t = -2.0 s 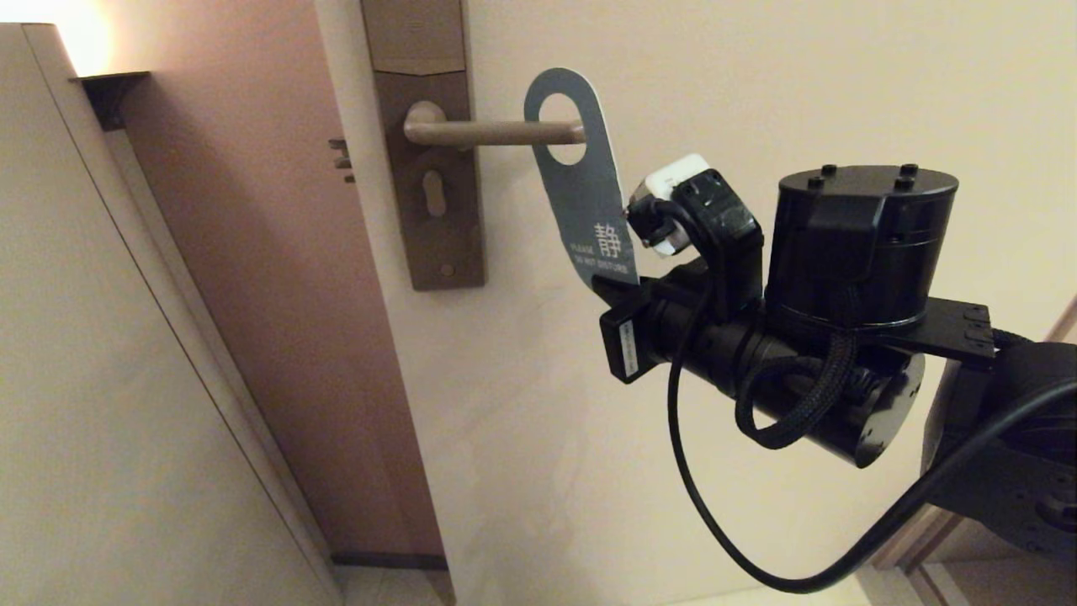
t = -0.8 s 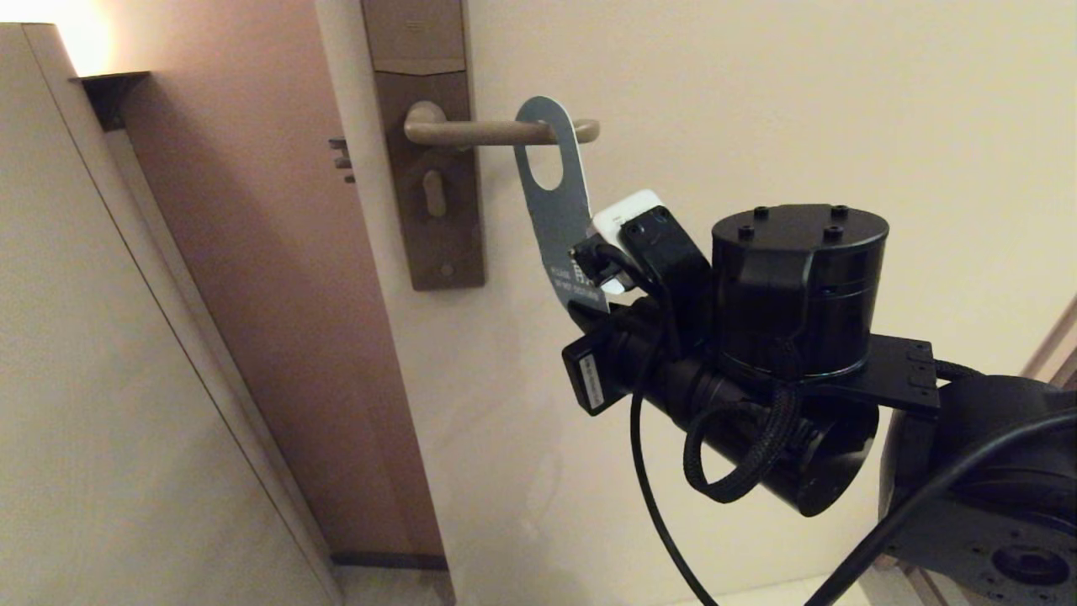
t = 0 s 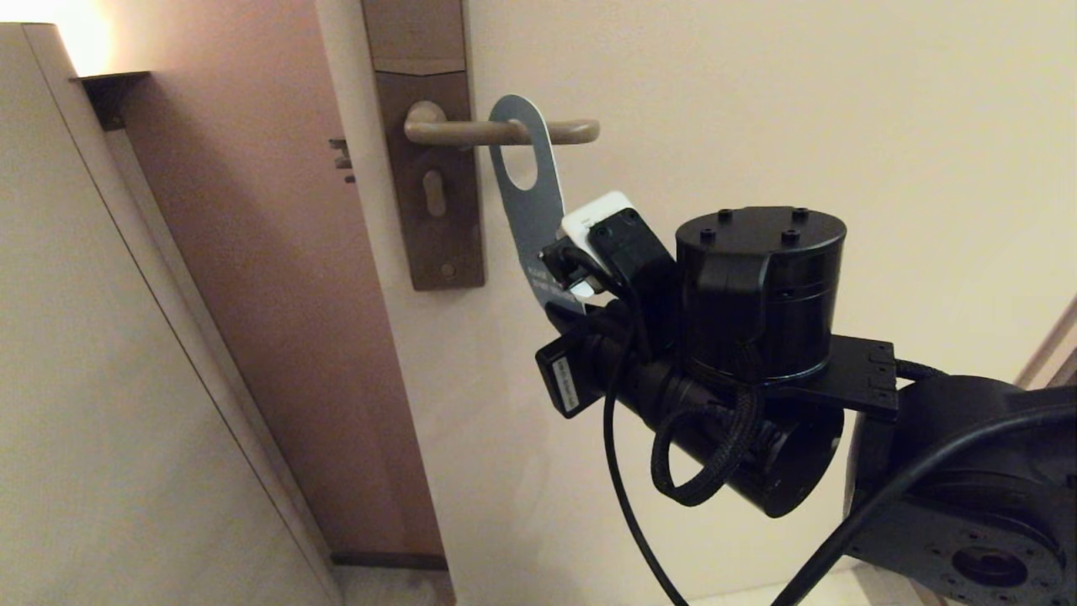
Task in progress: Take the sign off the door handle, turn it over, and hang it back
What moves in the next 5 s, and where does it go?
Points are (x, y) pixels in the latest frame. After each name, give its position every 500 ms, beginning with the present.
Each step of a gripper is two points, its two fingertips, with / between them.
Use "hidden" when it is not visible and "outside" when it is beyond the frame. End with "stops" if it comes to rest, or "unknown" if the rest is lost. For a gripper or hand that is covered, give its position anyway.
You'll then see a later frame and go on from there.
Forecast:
robot's right gripper: (547, 304)/(549, 302) (523, 325)/(552, 308) (498, 348)/(571, 303) (504, 366)/(593, 308) (525, 375)/(621, 311) (606, 362)/(702, 305) (693, 334)/(776, 298) (745, 309)/(747, 308) (735, 291)/(737, 290) (678, 243)/(680, 243) (617, 208)/(619, 207)

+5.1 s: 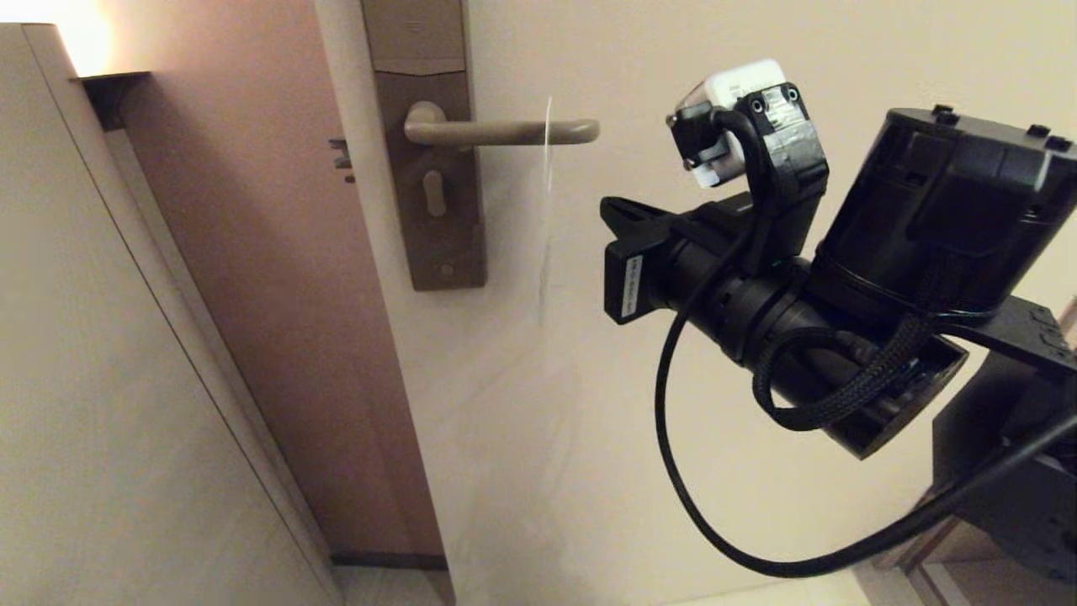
door hanger sign: (545, 212) (542, 212) (538, 212) (510, 211) (474, 212) (450, 207) (427, 202) stops
robot's right gripper: (600, 199)/(603, 198) (567, 194)/(569, 193) (530, 184)/(532, 183) (501, 185)/(504, 184) (466, 196)/(469, 195) (438, 214)/(441, 213) (413, 208)/(416, 207) (413, 230)/(416, 229) (468, 248)/(470, 247) (603, 251)/(605, 250) (827, 236)/(829, 236)

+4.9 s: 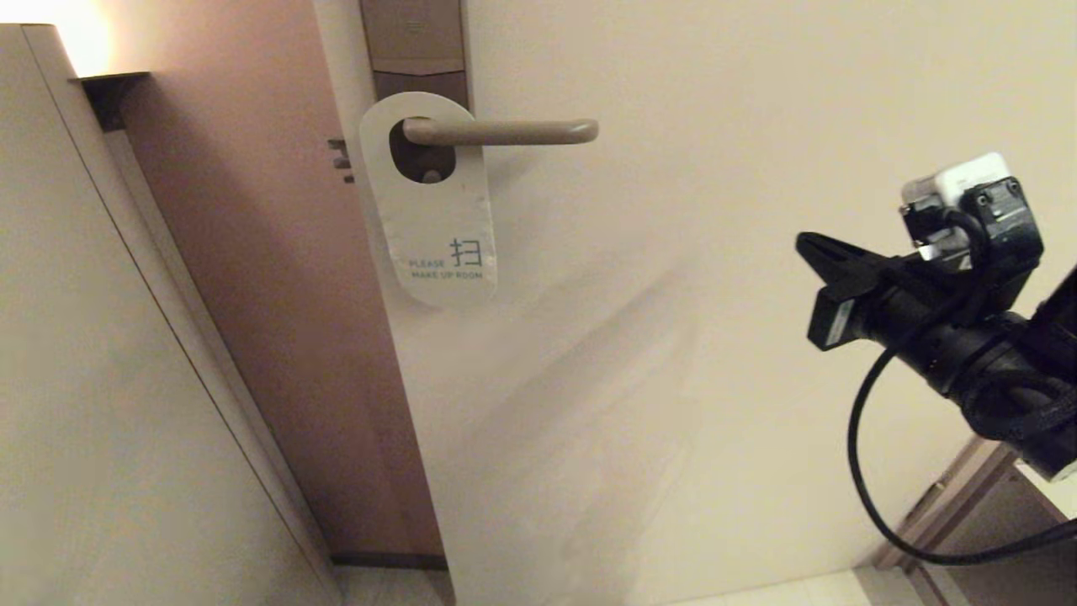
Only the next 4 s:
robot's right gripper: (796, 235)/(798, 235) (943, 325)/(946, 324) (986, 463)/(989, 462) (1035, 582)/(1037, 581) outside outside stops

